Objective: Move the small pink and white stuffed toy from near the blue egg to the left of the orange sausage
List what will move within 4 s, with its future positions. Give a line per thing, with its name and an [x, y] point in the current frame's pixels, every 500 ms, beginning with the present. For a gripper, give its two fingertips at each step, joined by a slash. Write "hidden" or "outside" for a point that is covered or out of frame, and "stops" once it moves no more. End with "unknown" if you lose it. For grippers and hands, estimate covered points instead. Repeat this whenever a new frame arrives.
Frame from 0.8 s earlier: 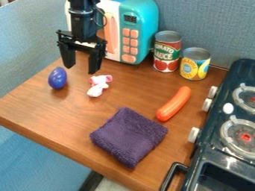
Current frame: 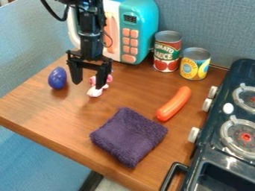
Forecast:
pink and white stuffed toy: [99, 85] [109, 80] [118, 75] [128, 70] [143, 67] [144, 82] [145, 94] [145, 97] [145, 97]
black robot gripper: [77, 83]/[99, 89] [91, 80]/[109, 85] [105, 78]/[120, 82] [119, 75]/[130, 79] [134, 72]/[145, 76] [136, 87]/[146, 91] [135, 98]/[147, 102] [127, 97]/[145, 103] [94, 75]/[114, 82]

